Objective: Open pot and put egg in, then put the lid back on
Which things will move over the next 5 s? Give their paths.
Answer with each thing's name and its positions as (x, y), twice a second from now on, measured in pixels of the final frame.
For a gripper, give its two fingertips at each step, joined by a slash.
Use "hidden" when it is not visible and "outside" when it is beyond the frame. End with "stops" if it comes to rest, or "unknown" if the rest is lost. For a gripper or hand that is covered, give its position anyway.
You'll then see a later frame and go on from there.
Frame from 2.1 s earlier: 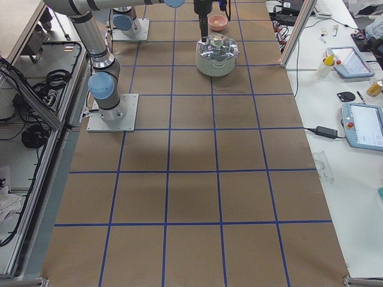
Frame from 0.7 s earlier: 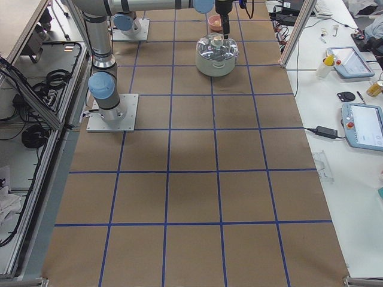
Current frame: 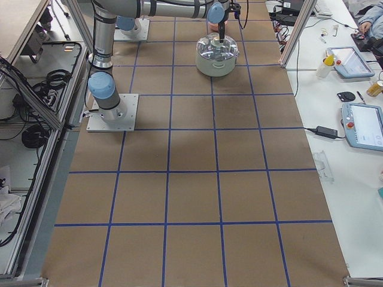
glass pot lid: (217, 47) (217, 47) (217, 47) (219, 50) (222, 56) (224, 62) (224, 76) (223, 80) stops
robot's left gripper: outside (214, 2)/(225, 6) (214, 10)/(225, 14) (214, 10)/(225, 14) (214, 15)/(222, 18) (213, 20)/(222, 23) (214, 22)/(222, 24) (214, 22)/(222, 25) stops
robot's right gripper: (221, 31)/(222, 42) (219, 34)/(219, 44) (218, 38)/(218, 45) (219, 38)/(219, 44) (224, 38)/(225, 43) (226, 51)/(227, 57) (225, 67)/(228, 73) (224, 71)/(227, 77) stops

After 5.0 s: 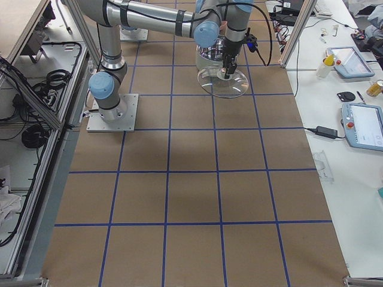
glass pot lid: (223, 82) (223, 82) (223, 82) (223, 82) (223, 82) (223, 82) (223, 81) (224, 75) (221, 61) (218, 45) (216, 45)
robot's left gripper: (214, 25)/(220, 27) (215, 20)/(221, 22) (217, 15)/(224, 16) (218, 22)/(226, 22) (218, 30)/(226, 29) (216, 40)/(223, 40) (214, 46)/(223, 47) (211, 41)/(225, 42) (213, 24)/(226, 27) outside/(226, 3) outside
robot's right gripper: (225, 71)/(227, 78) (225, 71)/(227, 78) (224, 71)/(227, 78) (224, 71)/(227, 78) (224, 71)/(226, 78) (224, 71)/(226, 78) (224, 71)/(226, 78) (225, 66)/(227, 72) (223, 49)/(223, 55) (219, 36)/(219, 41) (216, 35)/(215, 40)

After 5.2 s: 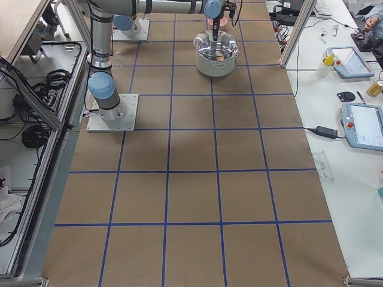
robot's right gripper: (216, 36)/(215, 41) (218, 36)/(217, 42) (218, 37)/(217, 43) (218, 38)/(218, 43) (218, 38)/(218, 44) (218, 39)/(218, 44) (221, 36)/(221, 44) (224, 32)/(226, 42) (214, 29)/(218, 39) (212, 29)/(217, 39) (214, 32)/(218, 43)

